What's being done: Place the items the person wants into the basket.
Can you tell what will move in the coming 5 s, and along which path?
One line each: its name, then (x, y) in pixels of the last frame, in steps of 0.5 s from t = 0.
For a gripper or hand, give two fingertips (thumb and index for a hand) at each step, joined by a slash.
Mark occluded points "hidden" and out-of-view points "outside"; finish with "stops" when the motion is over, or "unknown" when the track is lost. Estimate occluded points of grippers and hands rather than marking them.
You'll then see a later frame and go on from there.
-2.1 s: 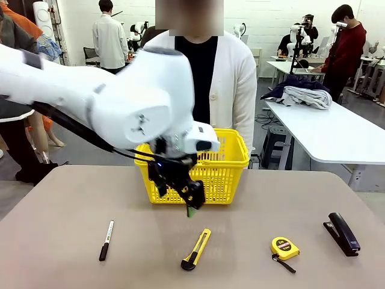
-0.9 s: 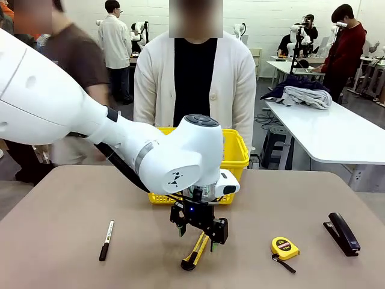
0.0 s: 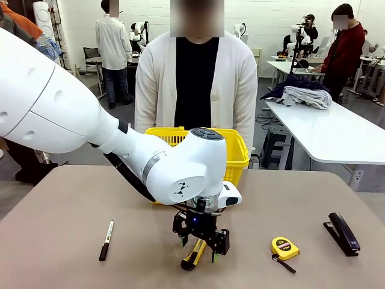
yellow utility knife: (197, 249) (197, 249) (199, 250) (199, 248) (193, 219) (190, 193) (190, 180) (185, 165) (175, 144) (169, 128) (177, 128)
robot's left gripper: (214, 260)/(186, 246) (203, 259)/(197, 256) (200, 258)/(200, 257) (204, 259)/(197, 256) (202, 234)/(194, 229) (190, 182)/(181, 177) (192, 176)/(183, 172) (192, 177)/(183, 173) (173, 134)/(168, 129) (163, 134)/(162, 129) (172, 133)/(171, 128)

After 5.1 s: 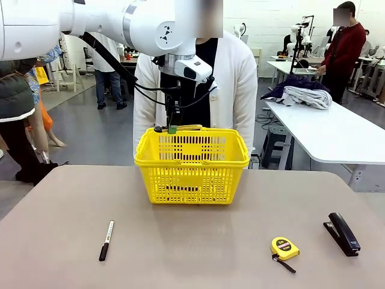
yellow utility knife: (178, 128) (178, 129) (176, 135) (183, 152) (187, 167) (188, 175) (188, 178) (188, 179) (188, 188) stops
robot's left gripper: (173, 133)/(171, 128) (172, 134)/(171, 129) (170, 139)/(170, 134) (175, 156)/(176, 151) (180, 170)/(182, 166) (181, 174)/(182, 170) (181, 177)/(184, 167) (182, 175)/(185, 164) (181, 174)/(185, 162) (174, 153)/(177, 141) (149, 117)/(148, 102)

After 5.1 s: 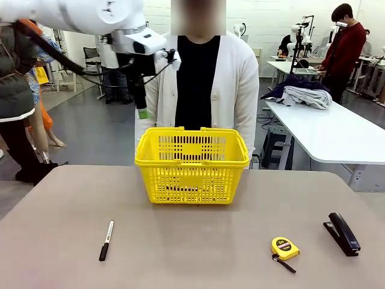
person's hand: outside outside outside outside outside outside outside outside outside (277, 190)/(288, 212) (277, 198)/(286, 225)
robot's left gripper: (142, 119)/(141, 103) (121, 143)/(118, 125) (125, 147)/(122, 130) (124, 146)/(121, 129) (110, 135)/(108, 119) (39, 134)/(45, 115) (15, 142)/(29, 127) (14, 145)/(28, 129) stops

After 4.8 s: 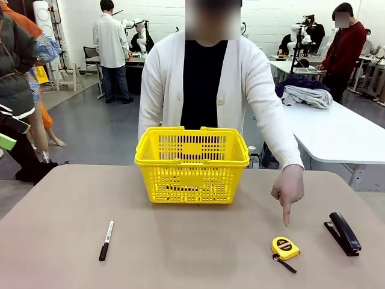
person's hand: (277, 199)/(287, 226) (276, 197)/(285, 224) (273, 196)/(283, 222) (270, 197)/(280, 223) (269, 196)/(279, 221) (268, 195)/(278, 219) (258, 171)/(264, 190) (251, 153)/(253, 168) outside outside outside
robot's right gripper: outside outside outside/(376, 185) (340, 188)/(332, 212) (326, 198)/(319, 218) (326, 196)/(319, 217) (321, 199)/(306, 217) (302, 217)/(282, 231) (300, 222)/(278, 235) (291, 229)/(270, 242) (292, 233)/(272, 248)

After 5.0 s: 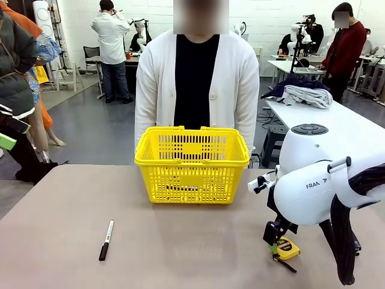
yellow tape measure: (285, 249) (285, 249) (285, 249) (283, 247) (282, 245) (305, 211) (311, 182) (312, 177) (289, 156) (239, 133) (209, 135)
robot's right gripper: (292, 233)/(272, 248) (293, 240)/(274, 257) (294, 244)/(275, 261) (287, 255)/(282, 259) (287, 253)/(282, 258) (308, 213)/(295, 224) (321, 181)/(307, 191) (321, 179)/(306, 190) (308, 165)/(299, 176) (245, 133)/(244, 142) (212, 133)/(213, 143)

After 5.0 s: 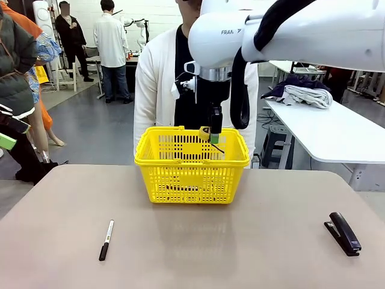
yellow tape measure: (209, 135) (206, 137) (207, 137) (208, 143) (208, 155) (201, 169) (195, 181) (195, 186) stops
robot's right gripper: (212, 133)/(213, 143) (209, 135)/(210, 145) (209, 135)/(210, 145) (210, 140)/(212, 149) (209, 155)/(211, 163) (200, 165)/(202, 172) (197, 169)/(199, 178) (196, 166)/(199, 176) (197, 163)/(200, 173) (210, 132)/(210, 142) (264, 108)/(260, 122)

